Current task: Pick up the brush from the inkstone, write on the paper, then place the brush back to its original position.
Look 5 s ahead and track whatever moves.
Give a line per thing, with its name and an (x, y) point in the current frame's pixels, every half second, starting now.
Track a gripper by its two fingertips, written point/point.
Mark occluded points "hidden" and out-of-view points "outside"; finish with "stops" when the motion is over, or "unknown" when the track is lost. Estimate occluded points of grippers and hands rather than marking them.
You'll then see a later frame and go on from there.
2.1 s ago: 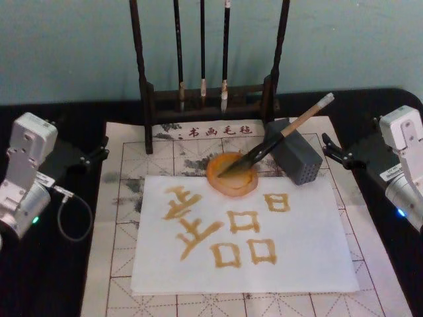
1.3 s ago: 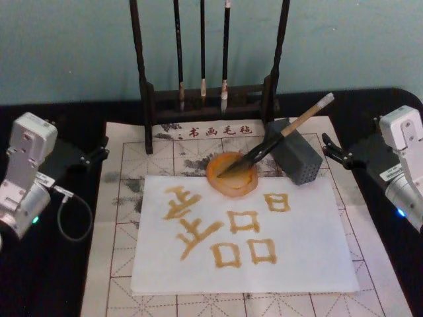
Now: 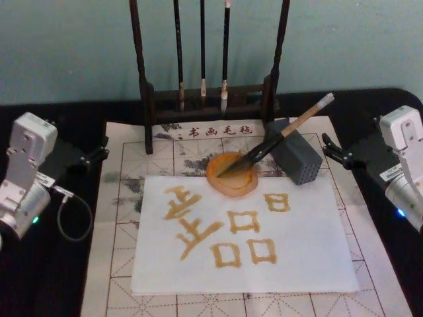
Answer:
robot's right gripper: (326, 134)/(364, 113) (326, 134)/(364, 113) (326, 134)/(364, 113) (323, 134)/(361, 115) (318, 130)/(350, 128) (311, 117)/(334, 131) (303, 107)/(323, 126) (296, 100)/(316, 120) (289, 100)/(309, 120) (289, 101)/(309, 120) (291, 103)/(306, 118)

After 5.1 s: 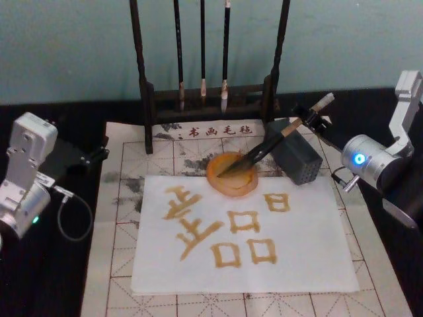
large calligraphy brush with tan handle: (275, 137) (275, 137) (276, 136) (276, 130) (278, 124) (283, 120) (286, 124) (292, 125) (300, 126) (301, 147) (299, 158)
robot's right gripper: (292, 104)/(306, 117) (298, 109)/(302, 113) (298, 109)/(302, 113) (298, 104)/(302, 108) (297, 94)/(302, 97) (298, 88)/(304, 88) (297, 96)/(303, 94) (302, 99)/(308, 96) (310, 98)/(317, 94) (307, 124)/(314, 119) (302, 140)/(309, 134)

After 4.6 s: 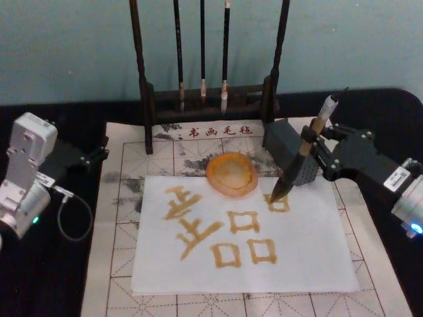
large calligraphy brush with tan handle: (301, 153) (298, 159) (295, 166) (294, 166) (293, 168) (291, 175) (288, 181) (290, 167) (295, 140) (296, 119) (291, 110)
robot's right gripper: (306, 129)/(313, 123) (301, 142)/(308, 136) (296, 146)/(303, 139) (296, 146)/(303, 139) (294, 148)/(301, 141) (290, 157)/(297, 150) (286, 164)/(292, 157) (296, 145)/(302, 138) (308, 109)/(315, 106) (311, 86)/(317, 87) (310, 78)/(315, 81)

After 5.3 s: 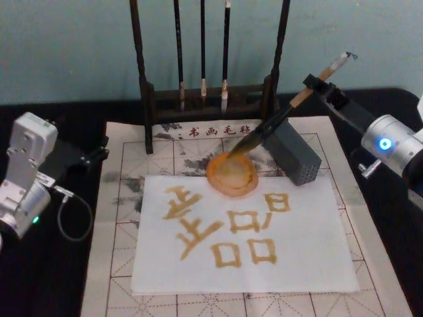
large calligraphy brush with tan handle: (288, 108) (285, 117) (281, 125) (279, 131) (277, 135) stops
robot's right gripper: (311, 78)/(314, 82) (306, 92)/(309, 97) (304, 100)/(307, 105) (304, 107)/(307, 111) (301, 110)/(305, 115) (301, 112)/(304, 117) (301, 111)/(305, 116) (297, 106)/(306, 120) (294, 101)/(310, 125) (296, 104)/(313, 126) (306, 128)/(329, 140)

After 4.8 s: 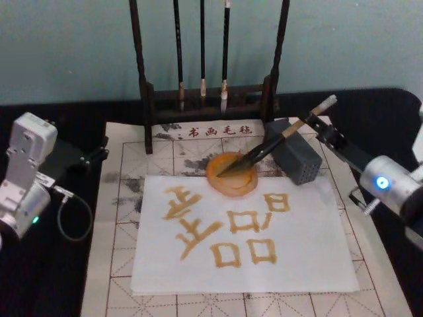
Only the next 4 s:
robot's right gripper: (305, 114)/(323, 134) (297, 152)/(326, 147) (285, 179)/(317, 156) stops

